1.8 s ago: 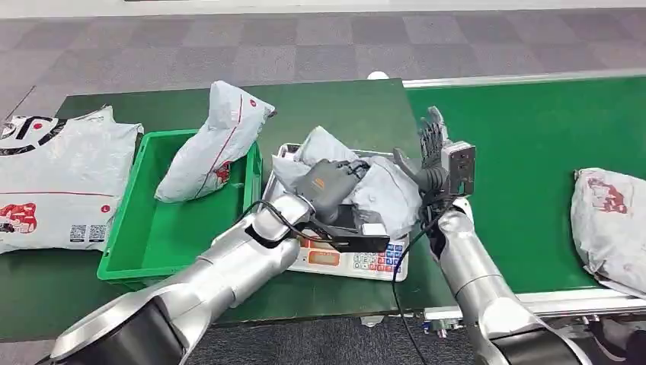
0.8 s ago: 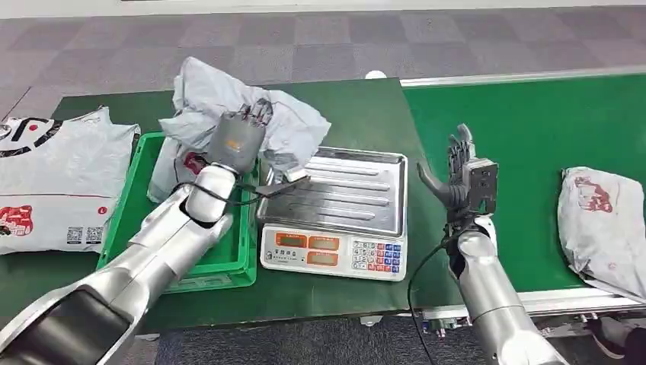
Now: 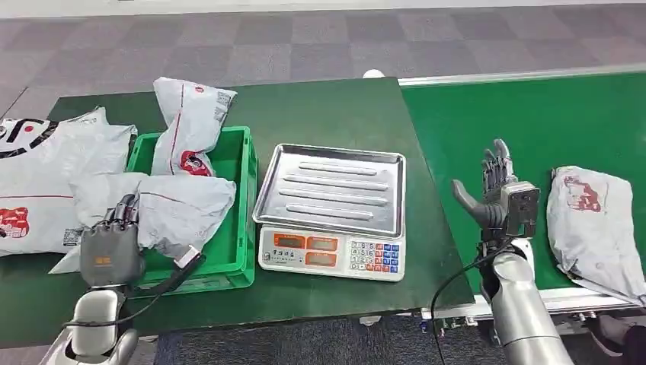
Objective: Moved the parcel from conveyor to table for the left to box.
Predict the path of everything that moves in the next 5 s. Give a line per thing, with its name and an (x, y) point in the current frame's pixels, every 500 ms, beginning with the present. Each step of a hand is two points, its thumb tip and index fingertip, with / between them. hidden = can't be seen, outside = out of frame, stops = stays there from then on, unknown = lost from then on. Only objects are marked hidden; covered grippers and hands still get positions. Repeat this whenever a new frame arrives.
crumpled white parcel bag: (151, 214) (154, 223) (176, 231) stops
white parcel bag with faded red print: (593, 231) (586, 232) (583, 233) (578, 234) (573, 235) (567, 235) (561, 236) (557, 237) (552, 239) (549, 239) (548, 233)
left robot hand: (155, 224)/(136, 195) (177, 234)/(150, 191) (231, 256)/(226, 187) (284, 214)/(277, 152) (315, 189)/(297, 135) (319, 190)/(296, 141) (318, 197)/(296, 149) (316, 202)/(296, 154) (315, 205)/(295, 157) stops
right robot hand: (455, 181)/(499, 140) (451, 171)/(496, 129) (422, 156)/(456, 118) (438, 180)/(468, 138) (467, 213)/(492, 174) (499, 246)/(521, 211) (513, 260)/(532, 224) (523, 265)/(548, 231) (526, 268)/(556, 240) (520, 268)/(555, 247) (523, 269)/(549, 253)

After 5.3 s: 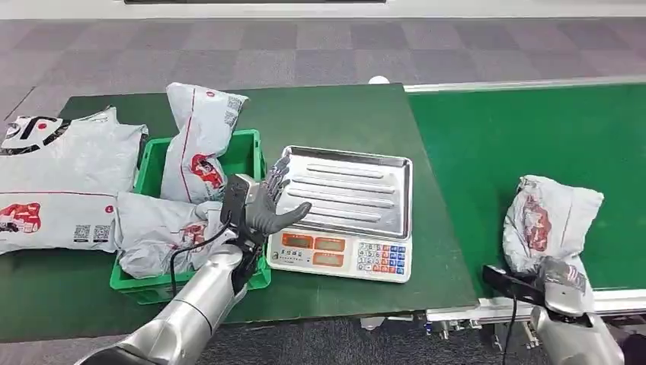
white parcel bag with faded red print: (547, 230) (514, 196) (478, 170) (430, 170) (392, 170) (376, 170) (370, 169) (351, 159) (325, 158) (351, 154) (360, 178)
left robot hand: (310, 206)/(288, 157) (312, 207)/(290, 158) (315, 208)/(292, 159) (321, 207)/(296, 159) (324, 204)/(297, 156) (325, 203)/(297, 154) (329, 204)/(303, 154) (331, 202)/(303, 151) (336, 199)/(307, 149) (357, 201)/(341, 153) (353, 208)/(343, 184)
right robot hand: (525, 270)/(545, 257) (510, 247)/(532, 230) (490, 227)/(512, 207) (449, 222)/(466, 202) (410, 221)/(422, 200) (388, 224)/(396, 203) (382, 221)/(391, 199) (365, 208)/(378, 186) (331, 209)/(338, 184) (339, 203)/(355, 165) (375, 189)/(420, 134)

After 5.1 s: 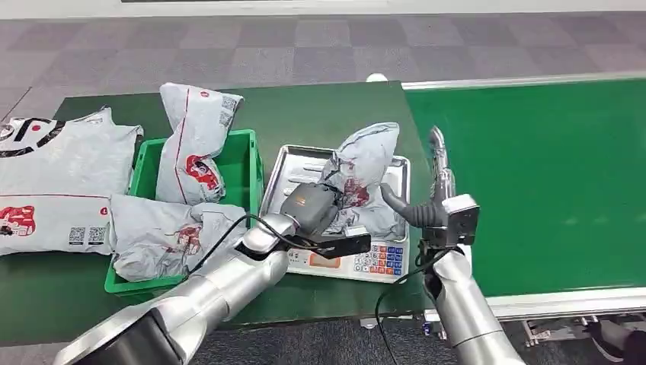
white parcel bag with faded red print: (361, 185) (341, 181) (293, 155) (236, 127) (179, 149) (168, 158) (166, 164) (165, 169) (279, 181) (373, 189) (390, 190)
plump white parcel bag with QR codes: (194, 144) (194, 144) (194, 144) (193, 144) (175, 143) (171, 142) (170, 141) (170, 140) (203, 139) (220, 143) (219, 140)
left robot hand: (351, 210)/(342, 192) (333, 206)/(328, 184) (291, 173)/(284, 146) (239, 137)/(228, 108) (175, 176)/(159, 149) (159, 182)/(137, 150) (152, 180)/(125, 142) (144, 177)/(112, 134) (247, 167)/(223, 112) (304, 166)/(277, 113) (323, 188)/(293, 131)
right robot hand: (384, 186)/(435, 127) (400, 167)/(461, 107) (407, 165)/(472, 110) (412, 171)/(476, 121) (417, 188)/(479, 136) (420, 188)/(481, 136) (424, 187)/(482, 135) (427, 186)/(483, 133) (367, 173)/(408, 117) (336, 171)/(371, 118) (335, 189)/(369, 134)

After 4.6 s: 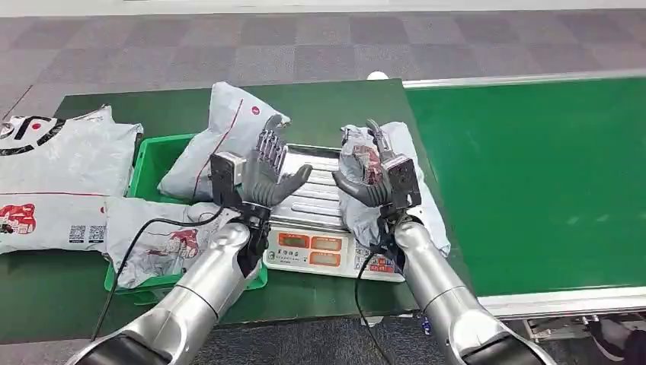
white parcel bag with faded red print: (390, 190) (390, 191) (389, 191) (389, 192) (389, 192) (389, 192) (387, 193) (375, 198) (360, 200) (343, 159) (297, 118)
plump white parcel bag with QR codes: (221, 144) (219, 139) (219, 139) (219, 139) (219, 139) (219, 139) (219, 139) (219, 139) (219, 139) (215, 139) (192, 137)
left robot hand: (310, 167)/(281, 117) (326, 194)/(296, 135) (326, 179)/(302, 116) (331, 175)/(317, 108) (355, 213)/(363, 147) (359, 226)/(375, 160) (374, 255)/(389, 217) (379, 260)/(390, 234) (380, 252)/(389, 232) (369, 194)/(379, 172) (324, 137)/(332, 113)
right robot hand: (334, 172)/(369, 121) (335, 193)/(369, 137) (358, 153)/(397, 95) (385, 125)/(428, 66) (427, 147)/(472, 94) (437, 154)/(481, 105) (437, 178)/(479, 128) (443, 185)/(487, 135) (450, 187)/(499, 137) (457, 189)/(510, 140) (464, 190)/(519, 141)

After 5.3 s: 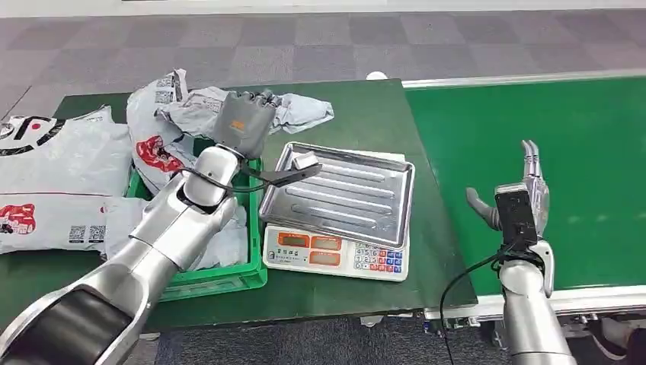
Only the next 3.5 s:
crumpled white parcel bag: (173, 240) (171, 241) (165, 245) stops
white parcel bag with faded red print: (242, 112) (207, 120) (124, 146) (83, 168) (103, 171) (118, 174) (123, 176) (123, 176)
plump white parcel bag with QR codes: (164, 134) (148, 137) (129, 137) (134, 130) (140, 128) (146, 126) stops
left robot hand: (274, 124)/(280, 100) (244, 143)/(247, 119) (177, 196)/(170, 172) (140, 226)/(127, 197) (152, 218)/(142, 177) (185, 218)/(178, 161) (253, 203)/(250, 132) (297, 167)/(297, 98)
right robot hand: (469, 189)/(525, 140) (473, 198)/(528, 150) (483, 214)/(538, 165) (488, 213)/(544, 163) (486, 207)/(543, 157) (464, 191)/(515, 139) (403, 168)/(442, 112) (359, 161)/(393, 102)

